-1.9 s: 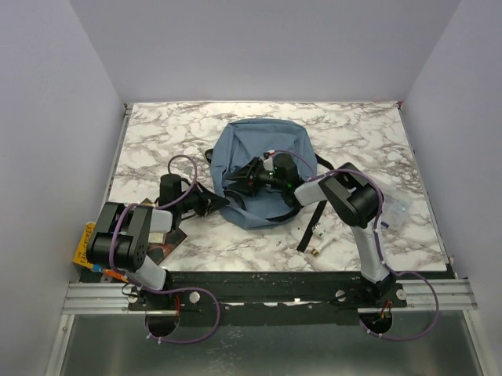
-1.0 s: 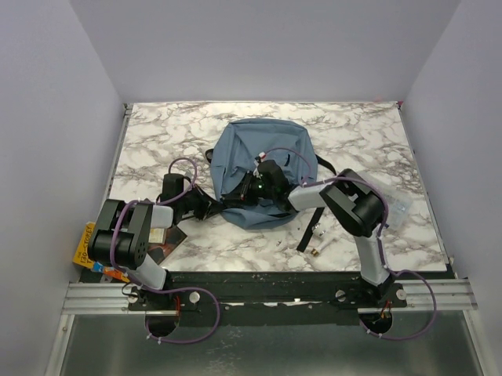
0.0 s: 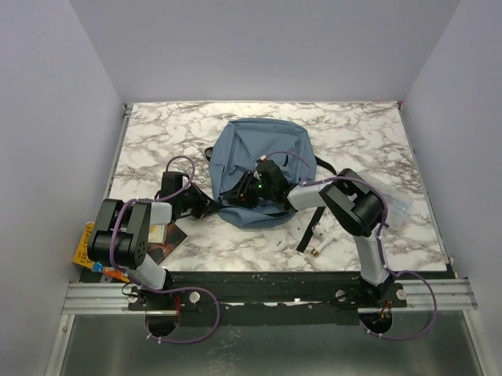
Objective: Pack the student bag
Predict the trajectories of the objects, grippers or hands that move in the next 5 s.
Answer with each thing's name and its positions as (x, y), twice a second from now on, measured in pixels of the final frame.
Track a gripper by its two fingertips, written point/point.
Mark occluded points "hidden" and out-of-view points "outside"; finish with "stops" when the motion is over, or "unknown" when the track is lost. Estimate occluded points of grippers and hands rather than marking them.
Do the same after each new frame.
robot's left gripper: (223, 206)/(223, 206) (223, 206)/(223, 206) (224, 206)/(224, 206) (224, 206)/(224, 206) (224, 202)/(224, 202) (225, 201)/(225, 201) (225, 201)/(225, 201) (226, 201)/(226, 201) (225, 201)/(225, 201) (225, 198)/(225, 198) (225, 191)/(225, 191)
robot's right gripper: (224, 198)/(229, 202) (221, 189)/(225, 195) (222, 183)/(223, 186) (226, 182)/(228, 186) (223, 181)/(225, 184) (221, 182)/(223, 186) (220, 184)/(221, 188) (214, 184)/(215, 184) (223, 174)/(223, 174) (227, 154)/(227, 154) (246, 174)/(259, 173)

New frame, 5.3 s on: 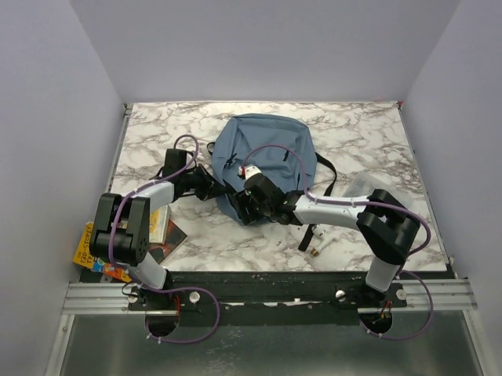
orange Treehouse book: (110, 252) (110, 252) (110, 252) (110, 252) (110, 252) (110, 252) (110, 252) (110, 252) (110, 252) (122, 238) (136, 219)
robot's left gripper: (228, 189)/(228, 189) (226, 189)/(226, 189) (225, 192)/(225, 192) (223, 189)/(223, 189) (213, 190)/(225, 180) (180, 180)/(204, 170) (129, 208)/(146, 183) (122, 245)/(129, 221) (126, 246)/(128, 237) (132, 237)/(132, 237) (134, 212)/(134, 211)
robot's right gripper: (241, 213)/(256, 206) (242, 204)/(259, 196) (237, 184)/(238, 184) (249, 129)/(249, 129) (252, 133)/(252, 133) (235, 158)/(259, 150) (214, 177)/(238, 172) (221, 186)/(245, 179) (225, 184)/(248, 175) (225, 184)/(248, 175) (220, 193)/(242, 184)

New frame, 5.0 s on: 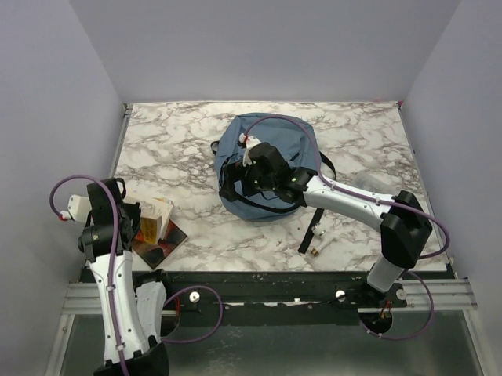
orange Treehouse book: (136, 219) (180, 187) (232, 167) (257, 166) (269, 154) (276, 138) (282, 132) (264, 120) (243, 124) (255, 170) (270, 195)
robot's left gripper: (134, 212)/(134, 212) (161, 170)/(161, 170) (225, 174)/(225, 174) (250, 176)/(251, 176) (218, 158)/(241, 154) (234, 167)/(238, 147) (257, 154)/(259, 139) (259, 140)/(259, 138) (216, 133)/(217, 131) (226, 172)/(228, 172) (242, 192)/(244, 194)
robot's right gripper: (220, 193)/(242, 184) (226, 182)/(242, 182) (245, 167)/(254, 172) (257, 178)/(258, 179) (269, 157)/(269, 157) (274, 139)/(274, 139) (273, 136)/(273, 136) (283, 136)/(277, 141) (304, 141)/(298, 150) (293, 113)/(301, 110) (281, 171)/(282, 166)

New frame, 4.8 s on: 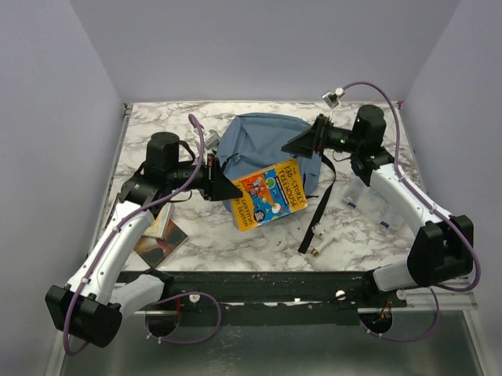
orange Treehouse book: (269, 194) (271, 196) (272, 185) (249, 168) (201, 157) (167, 168) (169, 171) (176, 174) (180, 174) (188, 176) (206, 180)
robot's left gripper: (241, 191)/(242, 193) (245, 189)/(246, 191) (245, 175)/(249, 177) (249, 182)/(250, 182) (188, 175)/(192, 172) (167, 184)/(172, 181) (169, 186)/(174, 184) (175, 187)/(180, 184) (179, 186)/(183, 184) (187, 188)/(191, 185) (203, 190)/(207, 188)
robot's right gripper: (282, 148)/(287, 144) (287, 186)/(284, 180) (284, 178)/(282, 178) (282, 166)/(280, 166) (273, 160)/(288, 161) (235, 204)/(252, 188) (249, 192)/(263, 180) (253, 186)/(269, 173) (274, 198)/(287, 183) (257, 161)/(257, 161) (247, 159)/(247, 159)

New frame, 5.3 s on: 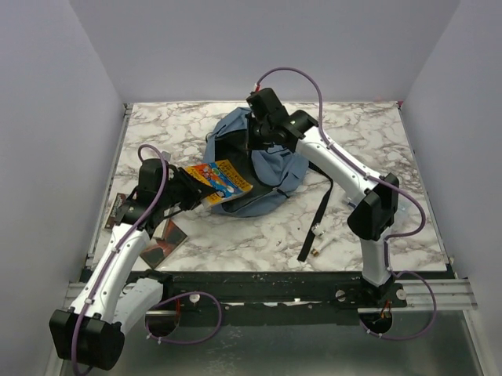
blue backpack: (256, 164) (248, 166) (243, 170) (255, 167) (267, 163) (271, 162) (270, 163) (274, 160) stops
orange Treehouse book: (217, 182) (217, 168) (227, 153) (247, 156) (264, 157) (267, 155) (267, 154) hidden hidden hidden hidden
robot's left gripper: (212, 193)/(215, 189) (220, 177)/(222, 173) (237, 163)/(239, 159) (250, 158)/(254, 149) (250, 167)/(264, 148) (226, 168)/(244, 155) (141, 192)/(157, 170) (130, 207)/(138, 182) (130, 213)/(139, 188) (132, 217)/(141, 192) (134, 217)/(143, 191)
robot's right gripper: (245, 147)/(245, 147) (233, 145)/(233, 145) (224, 143)/(224, 143) (242, 141)/(242, 141) (266, 131)/(266, 131) (278, 138)/(283, 138) (265, 140)/(290, 137) (199, 177)/(221, 172) (173, 206)/(188, 212) (161, 209)/(175, 216) (160, 210)/(166, 214)

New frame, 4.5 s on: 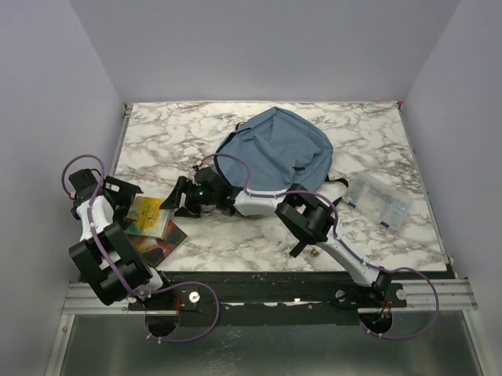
yellow and teal paperback: (139, 216) (139, 215) (170, 192) (232, 165) (244, 168) (246, 176) (242, 173) (181, 177) (163, 183) (165, 186) (170, 187)
robot's left gripper: (132, 217)/(141, 192) (134, 216)/(143, 191) (143, 179)/(164, 163) (175, 165)/(193, 160) (207, 180)/(217, 181) (225, 188)/(227, 193) (228, 184)/(228, 186) (176, 190)/(181, 187) (169, 198)/(173, 195) (170, 200)/(174, 196) (175, 200)/(180, 197)
robot's right gripper: (161, 209)/(175, 216) (160, 210)/(165, 214) (184, 198)/(185, 198) (262, 150)/(263, 151) (272, 161)/(272, 162) (281, 162)/(279, 162) (270, 143)/(271, 145) (264, 174)/(282, 169) (225, 179)/(244, 167) (229, 176)/(245, 165) (246, 175)/(255, 169)

